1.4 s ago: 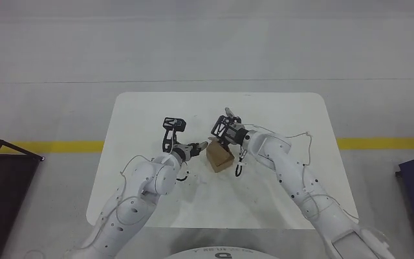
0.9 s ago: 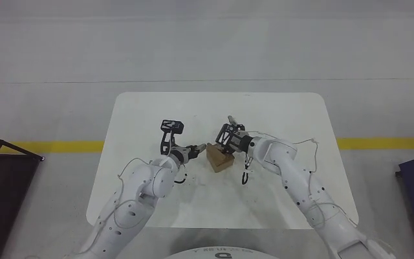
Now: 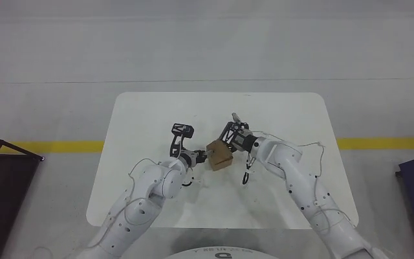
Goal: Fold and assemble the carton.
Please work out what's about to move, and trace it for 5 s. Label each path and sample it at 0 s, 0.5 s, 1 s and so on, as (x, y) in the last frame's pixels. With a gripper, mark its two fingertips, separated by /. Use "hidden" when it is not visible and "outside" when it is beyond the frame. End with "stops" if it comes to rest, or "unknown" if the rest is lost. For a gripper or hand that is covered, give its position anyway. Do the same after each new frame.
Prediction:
right gripper: (218, 142)/(234, 113) (224, 144)/(242, 116) (229, 146)/(251, 119) (233, 148)/(257, 121) (232, 149)/(255, 122) (230, 150)/(252, 123) (230, 150)/(252, 124) (231, 150)/(254, 124) (230, 153)/(252, 126) stops

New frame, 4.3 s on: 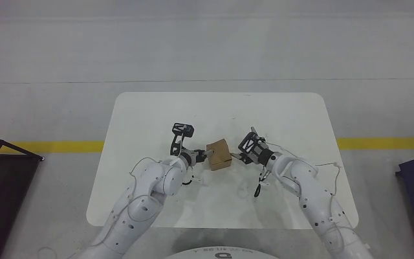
right gripper: (230, 153)/(252, 127) (230, 154)/(252, 127) (229, 154)/(252, 127) (231, 153)/(254, 126) (228, 156)/(250, 128) (229, 156)/(251, 129) (228, 152)/(251, 124) (227, 149)/(250, 121) (226, 148)/(248, 120) (225, 146)/(247, 119) (225, 144)/(248, 117)

